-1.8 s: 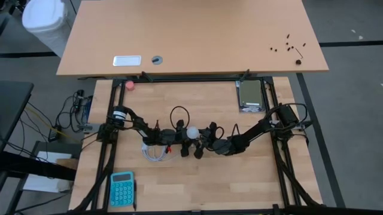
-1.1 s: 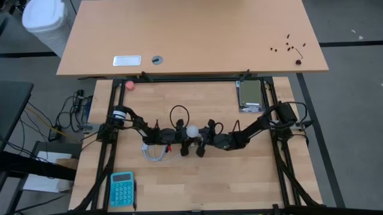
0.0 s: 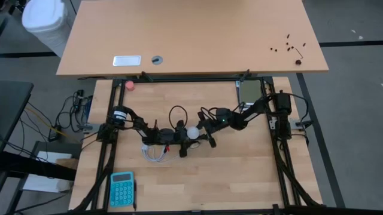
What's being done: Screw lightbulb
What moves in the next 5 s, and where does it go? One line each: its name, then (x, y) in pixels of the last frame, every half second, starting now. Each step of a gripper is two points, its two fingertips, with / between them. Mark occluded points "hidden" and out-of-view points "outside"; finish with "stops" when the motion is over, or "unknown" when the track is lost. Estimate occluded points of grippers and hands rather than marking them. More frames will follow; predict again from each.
robot's right gripper: (192, 139)/(190, 134) (192, 140)/(189, 130) (194, 142)/(197, 131) (188, 142)/(193, 132) (186, 137)/(190, 131) (187, 138)/(190, 133) (187, 141)/(188, 136) (191, 144)/(188, 139) (188, 144)/(187, 134) (192, 139)/(196, 130) (189, 142)/(194, 133)

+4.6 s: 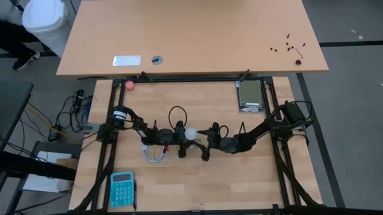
robot's right gripper: (192, 141)/(196, 131) (187, 142)/(192, 133) (187, 139)/(190, 133) (187, 142)/(189, 137) (191, 144)/(189, 139) (190, 141)/(187, 136) (186, 144)/(184, 133) (191, 142)/(194, 130) (195, 143)/(200, 133) (190, 144)/(195, 134) (188, 139)/(195, 130)

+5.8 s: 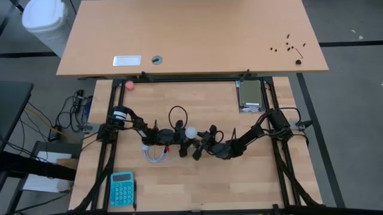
robot's right gripper: (189, 136)/(192, 131) (189, 137)/(190, 132) (193, 141)/(191, 137) (191, 142)/(188, 133) (199, 139)/(199, 129) (199, 142)/(203, 133) (188, 141)/(194, 132) (188, 137)/(191, 133) (189, 141)/(190, 136) (193, 143)/(191, 139) (189, 140)/(186, 133)

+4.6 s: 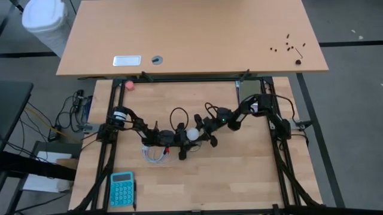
white light bulb: (193, 134) (191, 133) (191, 133) (191, 134) (192, 132) (191, 133) (192, 134) (192, 135) (191, 134) (201, 119) (221, 115)
robot's right gripper: (193, 143)/(190, 138) (188, 139)/(186, 131) (196, 140)/(196, 128) (197, 140)/(201, 130) (190, 136)/(195, 127) (199, 140)/(203, 131) (190, 137)/(194, 128) (198, 140)/(202, 132) (189, 139)/(193, 131) (200, 138)/(204, 130) (215, 130)/(220, 125)

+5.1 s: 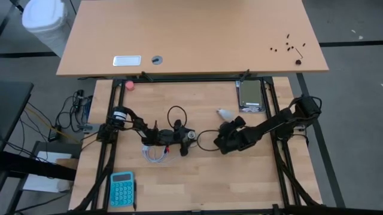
white light bulb: (226, 115) (230, 110) (228, 102) (227, 99) (225, 97) (224, 96) (226, 98) (229, 103) (228, 109) stops
round lamp socket with white cord: (191, 138) (193, 134) (192, 127) (191, 126) stops
robot's left gripper: (195, 131)/(197, 140) (197, 125)/(200, 135) (199, 118)/(200, 129) (197, 117)/(197, 126) (194, 114)/(196, 127) (188, 116)/(190, 128) (177, 130)/(178, 141) (165, 135)/(166, 145) (162, 136)/(162, 146) (170, 130)/(169, 140) (165, 126)/(164, 136)
robot's right gripper: (218, 130)/(224, 124) (223, 131)/(229, 125) (221, 132)/(226, 127) (219, 134)/(223, 127) (222, 133)/(225, 125) (227, 138)/(227, 130) (227, 139)/(227, 131) (227, 139)/(227, 131) (229, 135)/(229, 127) (234, 135)/(234, 127) (237, 132)/(237, 124)

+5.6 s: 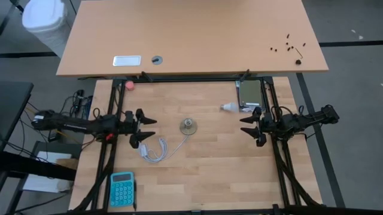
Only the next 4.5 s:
white light bulb: (230, 107) (228, 101) (227, 99) (228, 100) (228, 105) (228, 110) (228, 111) (229, 105) (229, 100) (228, 100)
robot's left gripper: (157, 122)/(156, 133) (154, 125)/(153, 136) (152, 124)/(150, 135) (152, 124)/(150, 135) (151, 124)/(150, 134) (150, 121)/(148, 132) stops
robot's right gripper: (240, 128)/(240, 121) (240, 129)/(240, 121) (240, 129)/(239, 121) (239, 124)/(239, 116) (239, 119)/(240, 112) (239, 118)/(240, 111) (239, 125)/(239, 116) (241, 136)/(239, 127) stops

